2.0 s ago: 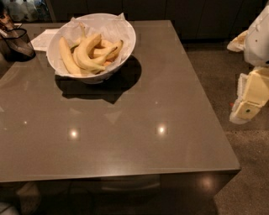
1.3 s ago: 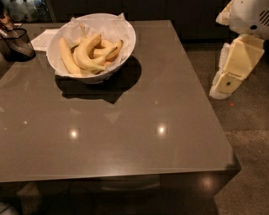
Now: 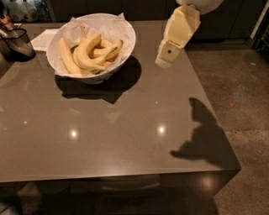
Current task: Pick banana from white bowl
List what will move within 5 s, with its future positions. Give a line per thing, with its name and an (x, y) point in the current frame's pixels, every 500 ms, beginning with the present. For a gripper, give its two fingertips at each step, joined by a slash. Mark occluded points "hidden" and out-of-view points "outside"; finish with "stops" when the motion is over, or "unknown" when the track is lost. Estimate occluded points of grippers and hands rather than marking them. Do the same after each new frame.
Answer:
robot gripper: (162, 65)/(173, 0) (150, 62)/(162, 0) (119, 52)/(132, 0) (104, 60)/(116, 5) (87, 70)/(100, 20) (86, 67)/(102, 20) (82, 61)/(105, 24) (77, 60)/(102, 28) (73, 59)/(98, 33) (70, 62)/(96, 36) (69, 64)/(96, 39)

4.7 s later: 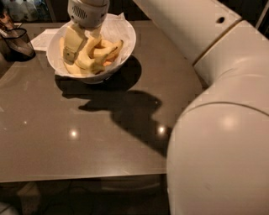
robot gripper: (69, 63)/(95, 37) (69, 64)/(96, 40) (70, 66)/(97, 43) (69, 68)/(97, 45) (68, 69)/(95, 47) (68, 70)/(95, 49) (69, 71)/(95, 51) (70, 71)/(94, 53) (74, 69)/(91, 56) (76, 66)/(89, 56) (74, 63)/(87, 53)

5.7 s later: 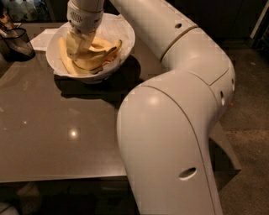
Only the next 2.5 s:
yellow banana: (82, 46) (74, 41) (67, 36) (60, 32) (54, 30) (48, 29)
robot gripper: (73, 59)/(85, 49) (68, 55)/(80, 45) (63, 52)/(75, 42) (58, 49)/(70, 39) (53, 49)/(65, 38) (48, 48)/(61, 37)

